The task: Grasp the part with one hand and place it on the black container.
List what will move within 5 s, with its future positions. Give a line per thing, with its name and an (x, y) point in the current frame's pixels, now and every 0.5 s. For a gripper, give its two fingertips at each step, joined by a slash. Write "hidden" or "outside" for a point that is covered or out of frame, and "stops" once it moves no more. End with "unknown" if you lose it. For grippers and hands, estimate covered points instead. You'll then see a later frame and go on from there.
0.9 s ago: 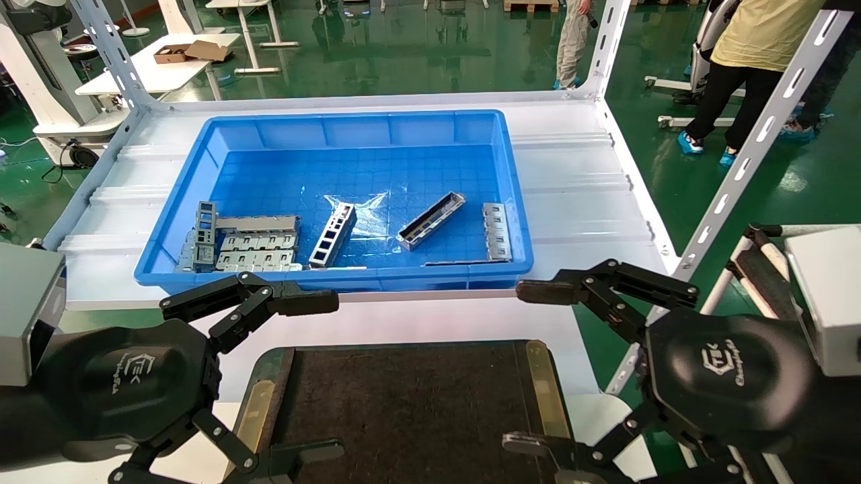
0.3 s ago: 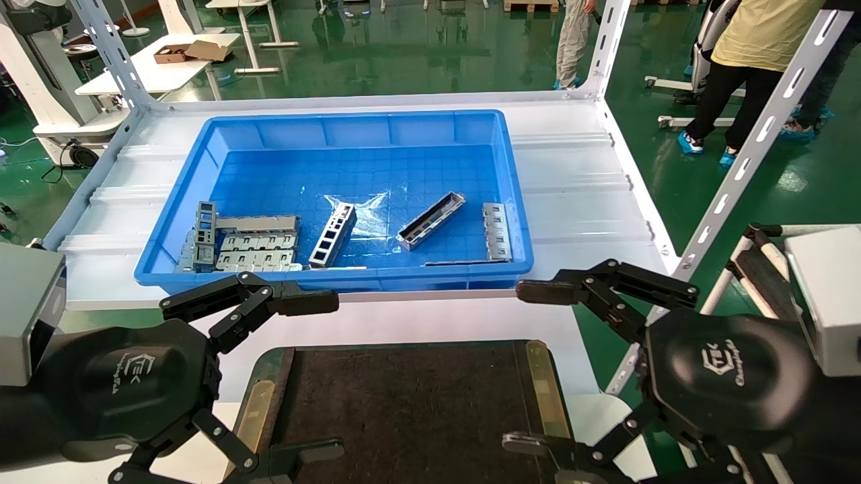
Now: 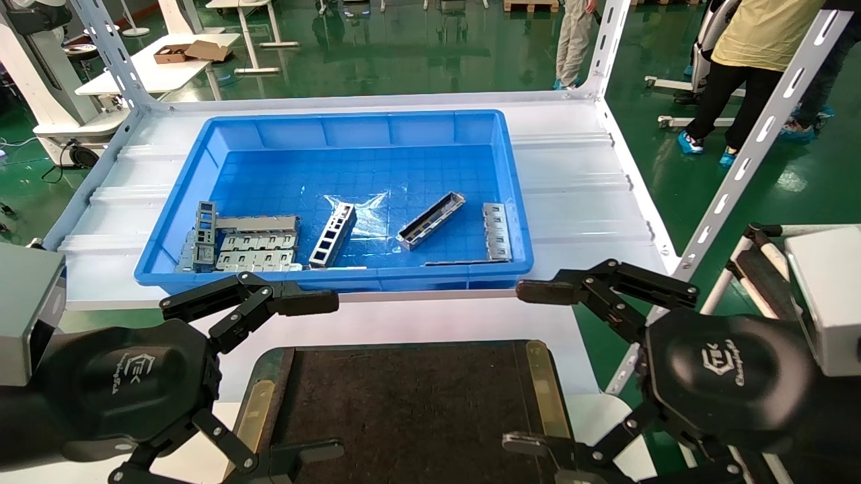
rectangular metal part: (432, 221) (432, 221) (432, 221) (432, 221) (432, 221) (432, 221) (431, 218) (428, 205) (457, 186) (468, 310) (430, 403)
robot's left gripper: (329, 426)/(326, 311) (347, 355)/(333, 263) (408, 250)/(381, 194) (441, 204)/(408, 167) (437, 219)/(402, 188) (433, 225)/(400, 197) (430, 225)/(407, 206) (428, 212)/(417, 203) (451, 193)/(443, 185) (458, 300)/(452, 288) (422, 418)/(415, 410)
robot's right gripper: (561, 429)/(562, 311) (561, 429)/(562, 311) (561, 429)/(562, 311) (561, 429)/(562, 311) (561, 429)/(562, 311) (557, 424)/(559, 314) (546, 404)/(548, 326) (538, 377)/(539, 347) (537, 365)/(537, 358) stops

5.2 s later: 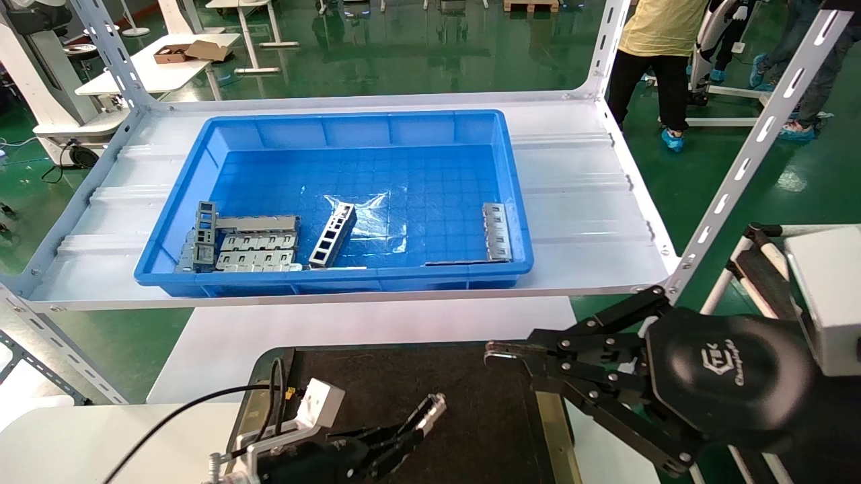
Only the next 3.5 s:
rectangular metal part: (413, 429) (403, 391) (404, 389) (406, 391) stops
robot's left gripper: (415, 417)/(406, 412) (403, 389)/(394, 389) (403, 387)/(394, 389) (404, 388)/(392, 390) (416, 384)/(391, 382) (426, 413)/(392, 391) (418, 418)/(387, 379) (403, 406)/(377, 357)
robot's right gripper: (537, 364)/(537, 359) (537, 364)/(537, 359) (537, 364)/(537, 359) (537, 368)/(537, 355) (540, 386)/(542, 339) (551, 415)/(553, 319) (560, 428)/(561, 312) (561, 429)/(562, 311)

